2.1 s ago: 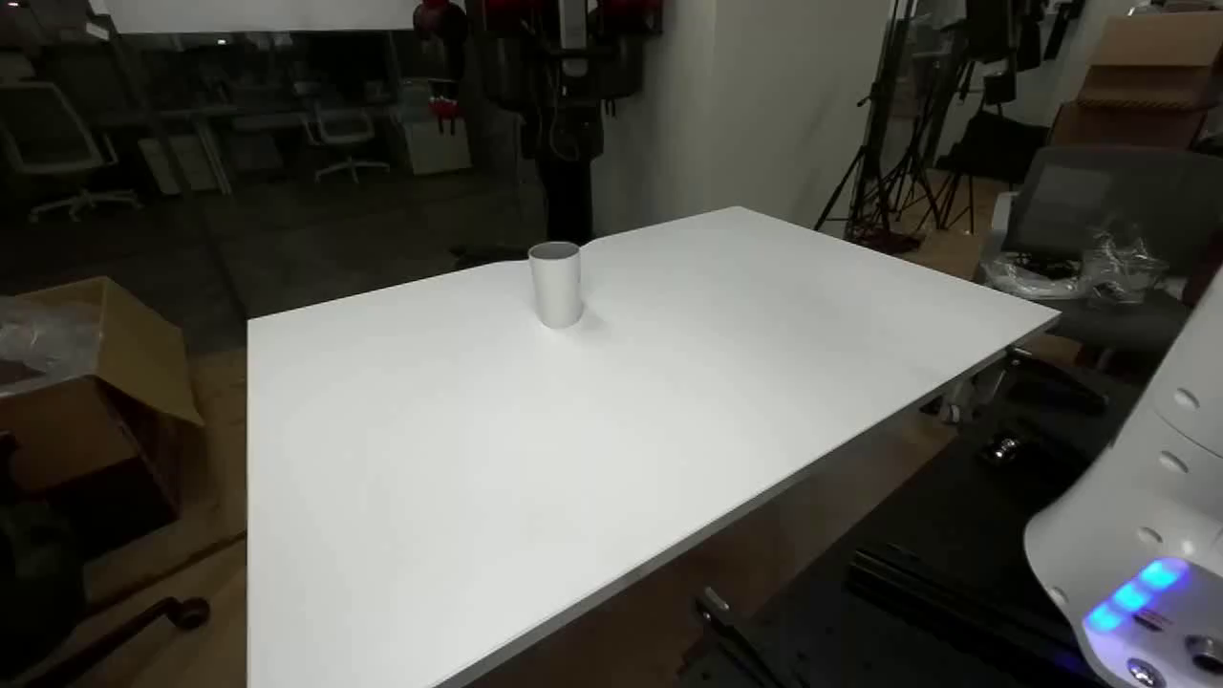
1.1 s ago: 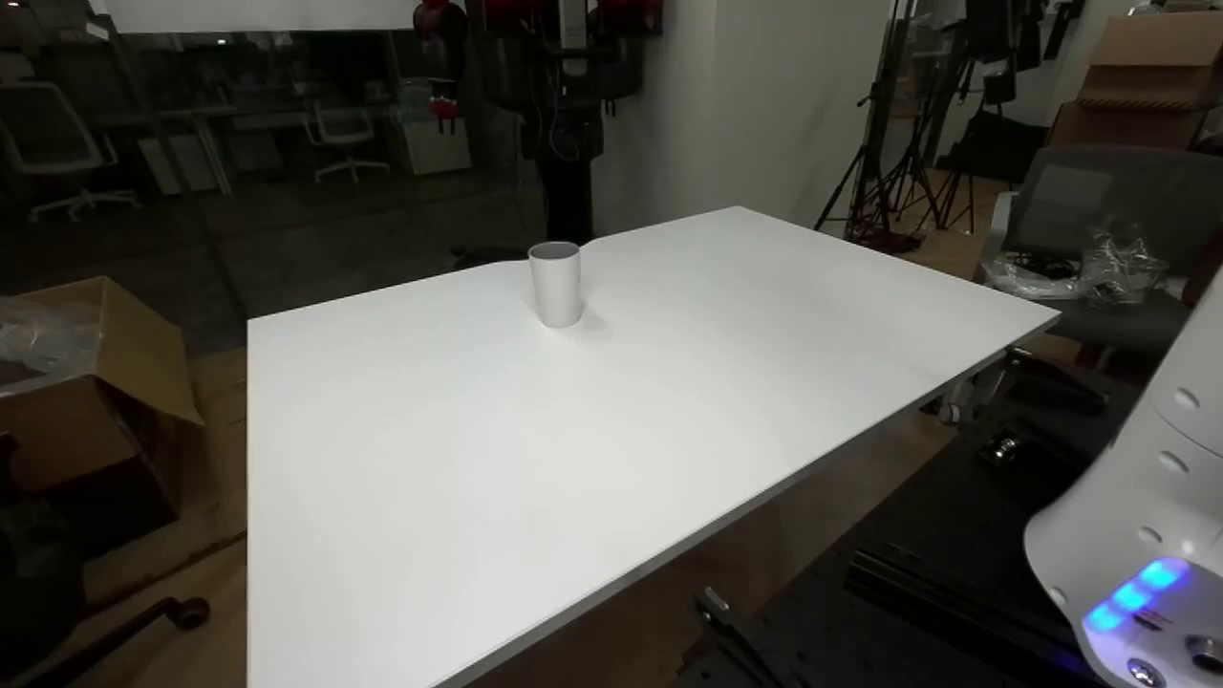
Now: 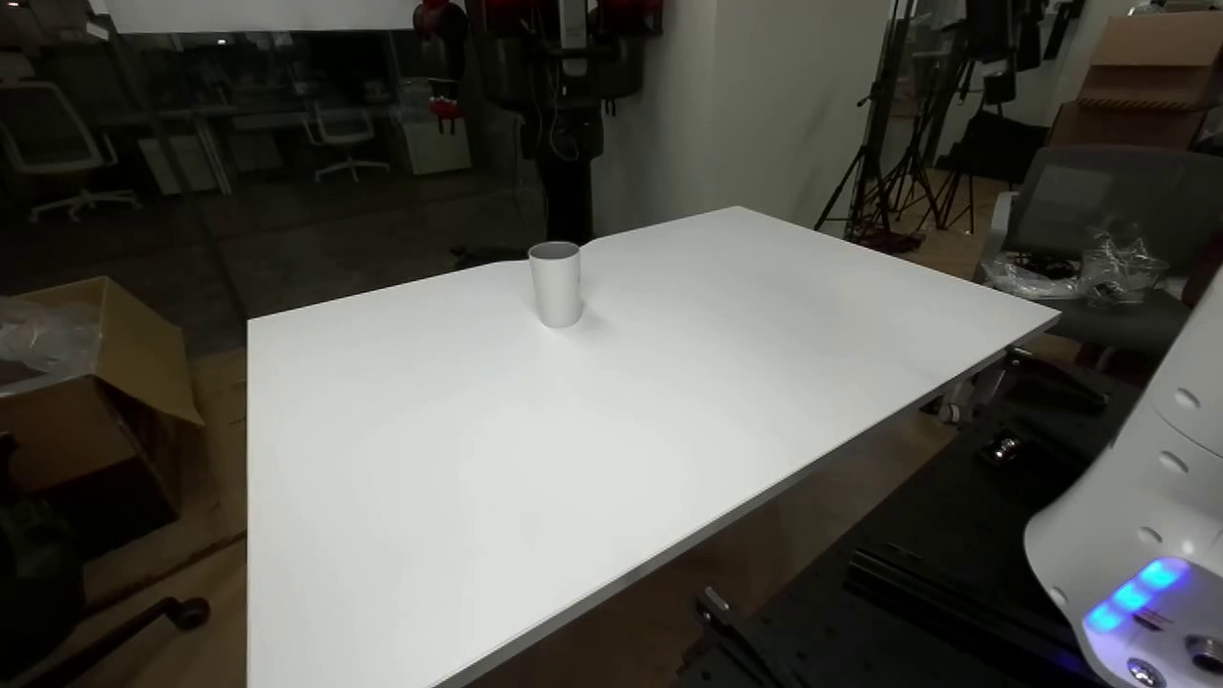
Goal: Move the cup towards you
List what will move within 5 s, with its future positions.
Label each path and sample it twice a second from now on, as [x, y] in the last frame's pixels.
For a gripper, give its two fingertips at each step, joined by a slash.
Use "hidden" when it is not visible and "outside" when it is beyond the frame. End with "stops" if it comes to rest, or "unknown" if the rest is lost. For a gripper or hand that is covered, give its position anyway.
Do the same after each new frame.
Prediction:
gripper: [1022, 66]/[998, 97] [919, 60]/[880, 87] [862, 72]/[820, 92] [793, 87]/[745, 97] [744, 130]/[696, 132] [698, 142]/[646, 137] [679, 157]/[627, 157] [674, 161]/[622, 162] [633, 192]/[584, 198] [606, 213]/[560, 226] [606, 219]/[561, 233]

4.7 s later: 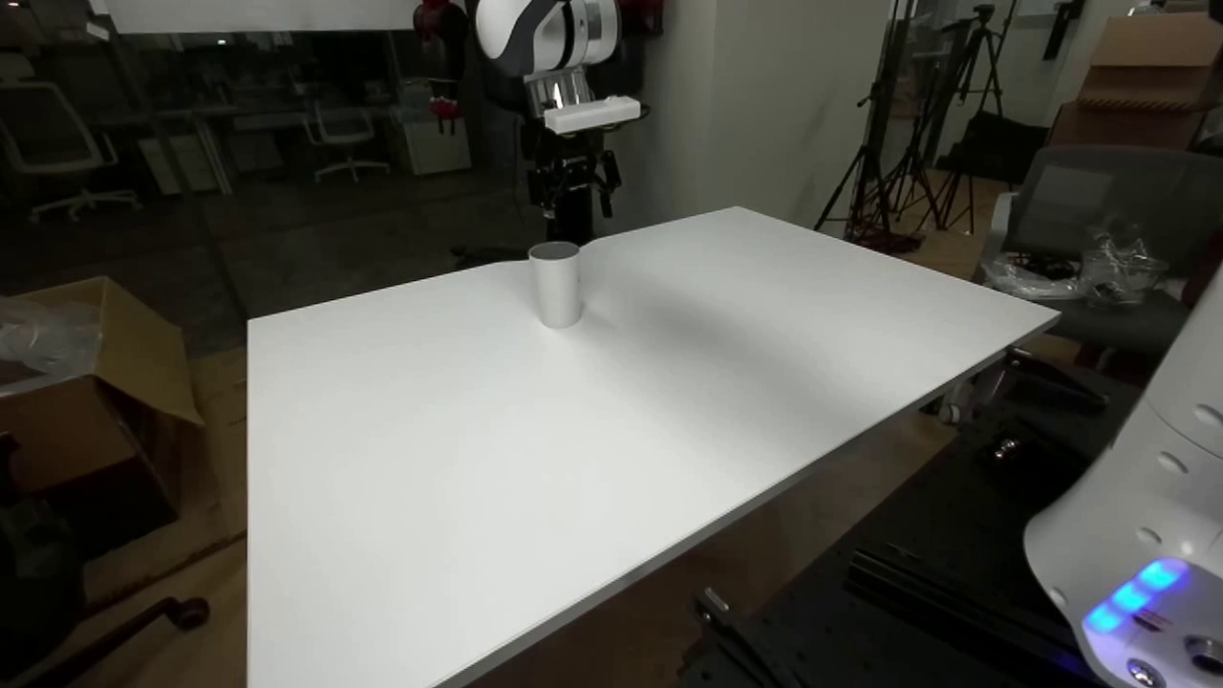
white cup: [556, 285] [556, 285] [556, 285] [561, 285] [563, 286] [561, 287] [559, 287] [558, 288] [573, 295] [606, 298] [641, 304]
gripper: [606, 217]/[561, 230] [604, 223]/[560, 237] [605, 239]/[562, 254] [606, 255]/[576, 266] [590, 262]/[582, 265] [581, 262]/[576, 264] [580, 263]/[575, 265] [579, 263]/[575, 265] [591, 271]/[586, 273] [632, 276]/[626, 278] [670, 277]/[664, 278]

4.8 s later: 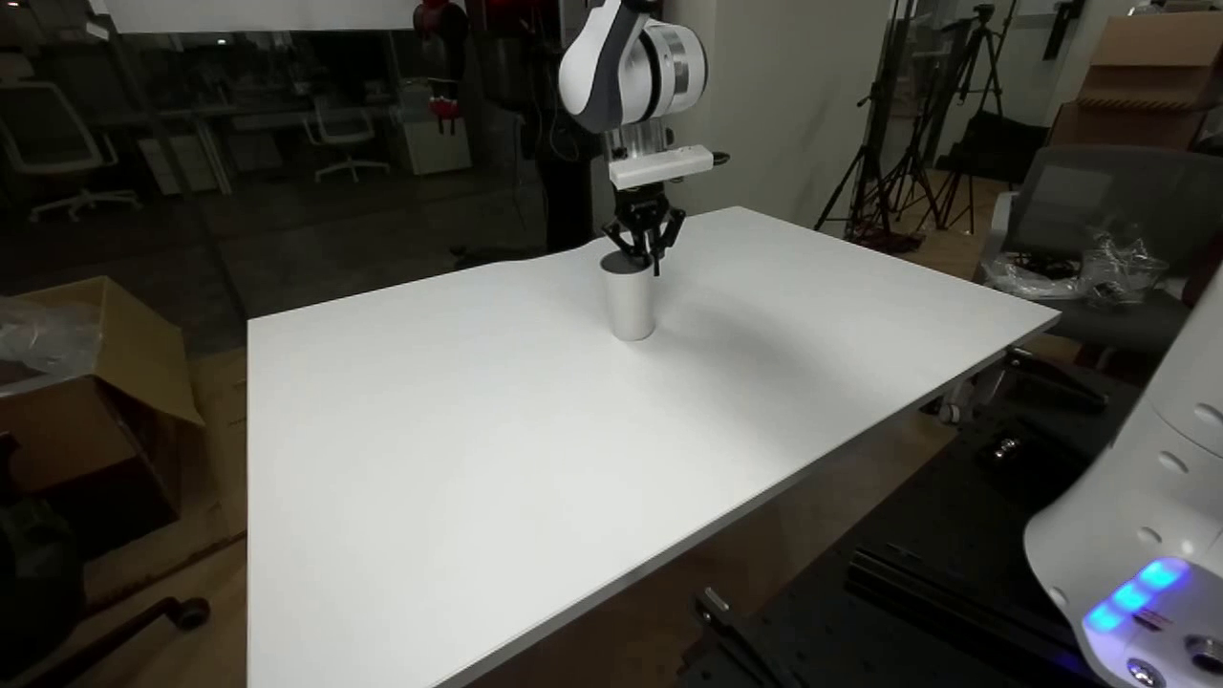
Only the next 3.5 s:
white cup: [629, 296] [658, 315] [684, 331] [683, 336] stops
gripper: [654, 274]/[648, 275] [697, 289]/[690, 290] [717, 313]/[709, 313] [717, 322]/[682, 325] [724, 319]/[677, 323] [725, 311]/[671, 316] [711, 244]/[656, 252] [711, 245]/[656, 254]

